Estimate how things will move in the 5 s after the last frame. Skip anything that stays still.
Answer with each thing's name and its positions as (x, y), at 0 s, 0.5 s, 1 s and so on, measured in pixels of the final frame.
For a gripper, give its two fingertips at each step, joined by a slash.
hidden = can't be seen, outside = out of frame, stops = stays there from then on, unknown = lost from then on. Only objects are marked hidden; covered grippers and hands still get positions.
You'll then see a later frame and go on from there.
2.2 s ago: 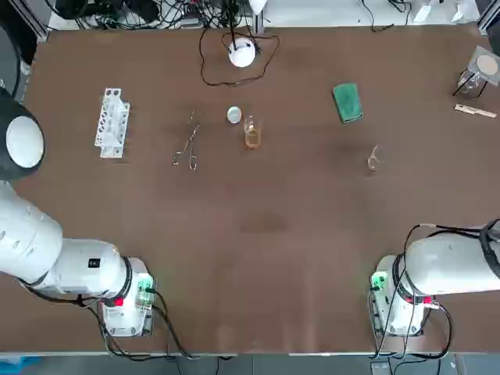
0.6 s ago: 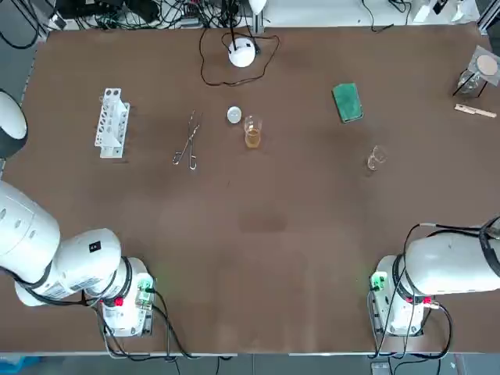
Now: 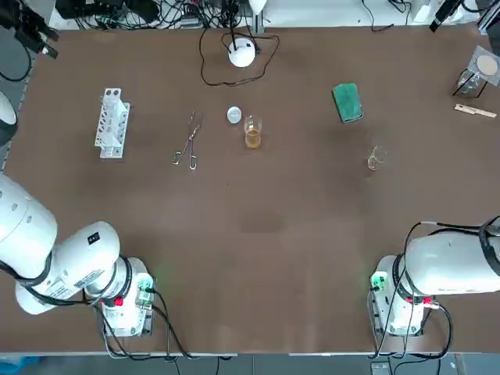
left gripper: (58, 36)/(57, 55) (70, 68)/(65, 88) (84, 83)/(80, 104) (93, 89)/(89, 111) (105, 95)/(102, 116) (111, 98)/(109, 115) (113, 96)/(110, 115) (113, 101)/(111, 116) (113, 102)/(111, 115) stops
right gripper: (430, 26)/(434, 31) (434, 55)/(436, 61) (432, 62)/(433, 84) (417, 85)/(422, 110) (412, 111)/(418, 137) (402, 126)/(408, 151) (394, 140)/(398, 164) (387, 146)/(392, 170) (383, 146)/(387, 169) (379, 146)/(383, 169) (374, 145)/(378, 169)

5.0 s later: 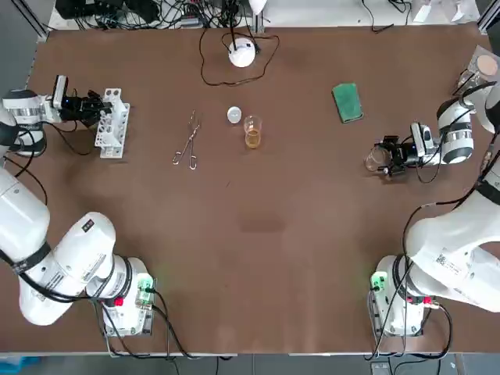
glass test tube: (109, 112) (109, 111) (109, 110) (108, 108) (107, 106) (106, 104) (105, 102) (105, 100) (103, 97) (101, 94) (100, 90)
left gripper: (112, 105)/(111, 111) (112, 103)/(110, 110) (110, 102)/(109, 108) (109, 100)/(107, 106) (108, 98)/(106, 104) (106, 95)/(104, 102) (105, 93)/(103, 100) (104, 91)/(102, 98) (102, 88)/(101, 95) (101, 85)/(99, 92) (99, 80)/(97, 87)
right gripper: (374, 145)/(378, 169) (373, 148)/(377, 173) (374, 148)/(377, 172) (375, 143)/(379, 167) (376, 138)/(380, 162) (375, 139)/(379, 164) (374, 143)/(378, 168) (373, 149)/(377, 175) (372, 152)/(375, 178) stops

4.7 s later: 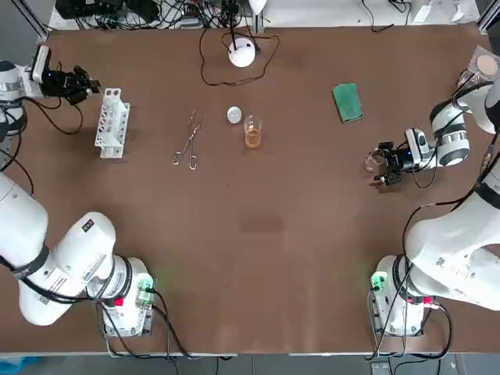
glass test tube: (101, 93) (99, 87) (119, 86) (139, 84) (157, 82) (171, 79) (187, 77) (204, 82) (210, 87) (219, 99) (227, 105)
small clear glass beaker: (374, 161) (374, 162) (375, 163) (375, 164) (375, 162) (374, 156) (366, 148) (349, 140) (338, 134) (334, 133) (334, 133)
left gripper: (100, 84)/(98, 91) (98, 77)/(96, 84) (119, 74)/(117, 81) (140, 71)/(138, 78) (159, 68)/(157, 76) (175, 66)/(173, 73) (193, 65)/(191, 71) (211, 72)/(208, 77) (218, 78)/(214, 82) (229, 91)/(225, 95) (237, 98)/(233, 101)
right gripper: (371, 153)/(374, 178) (370, 154)/(373, 178) (369, 156)/(372, 177) (368, 158)/(371, 175) (367, 156)/(370, 172) (365, 151)/(369, 167) (357, 142)/(361, 158) (341, 133)/(345, 149) (330, 128)/(334, 144) (327, 127)/(329, 143) (326, 127)/(328, 143)

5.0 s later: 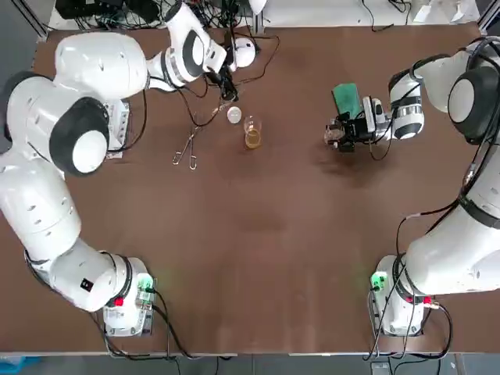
glass test tube: (227, 105) (230, 106) (230, 110) (230, 111) (230, 112) stops
left gripper: (237, 98)/(233, 101) (239, 105)/(235, 107) (240, 108)/(236, 110) (239, 109)/(235, 111) (239, 112)/(235, 113) (240, 115)/(236, 117) (241, 119)/(238, 121) (243, 121)/(239, 123) stops

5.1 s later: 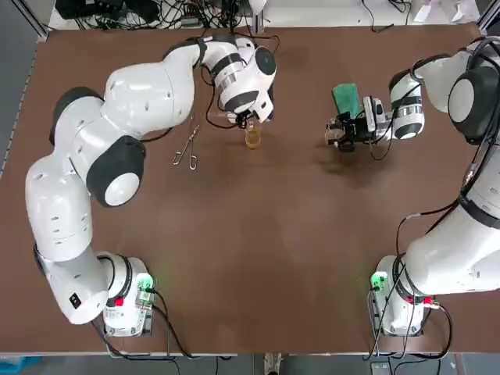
glass test tube: (231, 116) (232, 114) (233, 114) (234, 115) (234, 115) (235, 113) (236, 112) (237, 116) (236, 111) (225, 89) (196, 61)
left gripper: (245, 124)/(241, 127) (245, 123)/(241, 125) (247, 124)/(243, 126) (248, 124)/(244, 127) (248, 124)/(244, 127) (248, 123)/(245, 125) (250, 122)/(246, 124) (252, 125)/(248, 127) (249, 119)/(245, 121) (235, 92)/(230, 95) (205, 62)/(201, 64)

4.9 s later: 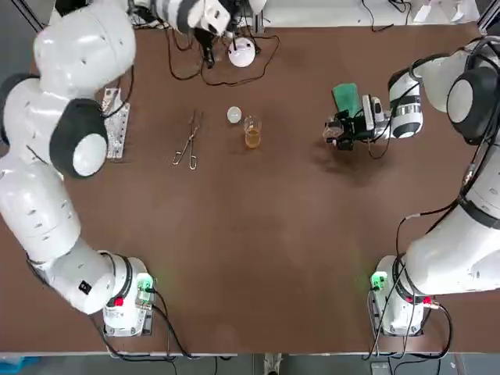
glass test tube: (205, 63) (163, 55) (127, 55) (116, 68) (107, 78) (100, 82) (95, 87) (95, 95) (95, 101) stops
small clear glass beaker: (333, 131) (315, 129) (296, 130) (280, 132) (266, 128) (258, 126) (253, 125) stops
left gripper: (213, 64)/(209, 66) (173, 53)/(169, 56) (136, 50)/(133, 54) (122, 59)/(120, 64) (114, 69)/(112, 76) (103, 71)/(102, 79) (96, 74)/(95, 82) (95, 83)/(94, 90) stops
right gripper: (325, 124)/(327, 141) (307, 123)/(308, 140) (289, 124)/(289, 141) (275, 128)/(273, 143) (261, 123)/(258, 137) (254, 121)/(251, 135) (250, 122)/(246, 134) (249, 124)/(244, 135) (247, 126)/(243, 135) (246, 127)/(241, 134) (245, 127)/(240, 132)

